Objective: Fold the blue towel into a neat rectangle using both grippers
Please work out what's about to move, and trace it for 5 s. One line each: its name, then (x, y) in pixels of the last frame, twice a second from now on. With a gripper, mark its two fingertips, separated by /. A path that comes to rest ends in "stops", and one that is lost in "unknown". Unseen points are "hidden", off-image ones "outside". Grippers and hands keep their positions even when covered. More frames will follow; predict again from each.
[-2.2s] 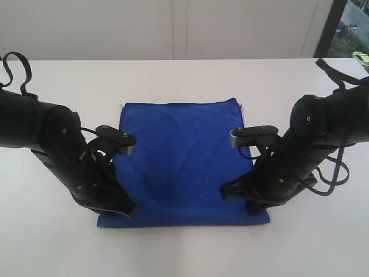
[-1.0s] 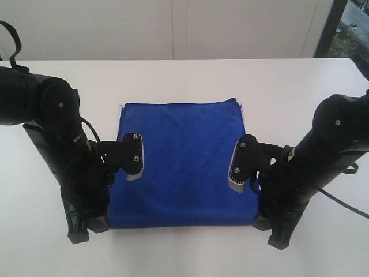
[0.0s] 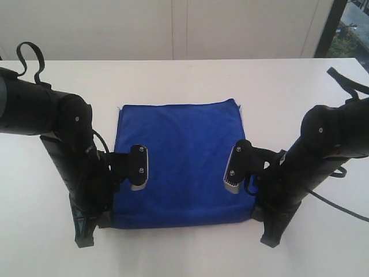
blue towel: (182, 164) (185, 173) (183, 159) (181, 146) (183, 139) (186, 132) stops
robot's left gripper: (108, 221)/(108, 227) (99, 223)/(99, 227) (110, 174)/(111, 177) (111, 131)/(113, 133) (123, 113)/(125, 115) (122, 106)/(124, 108) (120, 102)/(131, 112) (115, 109)/(132, 121) (125, 89)/(127, 89) (130, 149)/(132, 149) (128, 151)/(129, 151)
robot's right gripper: (257, 224)/(258, 218) (264, 233)/(264, 232) (255, 186)/(255, 185) (245, 144)/(246, 143) (247, 115)/(247, 115) (242, 110)/(243, 109) (236, 115)/(246, 105) (237, 115)/(246, 110) (246, 100)/(246, 100) (241, 144)/(242, 144) (241, 156)/(242, 156)

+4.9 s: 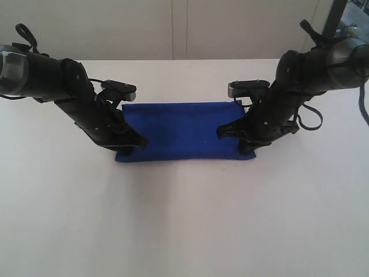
robot's left gripper: (128, 151)/(130, 152) (127, 151)/(129, 151) (126, 128)/(128, 129) (60, 139)/(63, 139) outside outside stops
robot's right gripper: (241, 154)/(242, 154) (242, 158)/(242, 158) (241, 126)/(241, 126) (287, 127)/(288, 127) outside outside outside outside outside outside outside

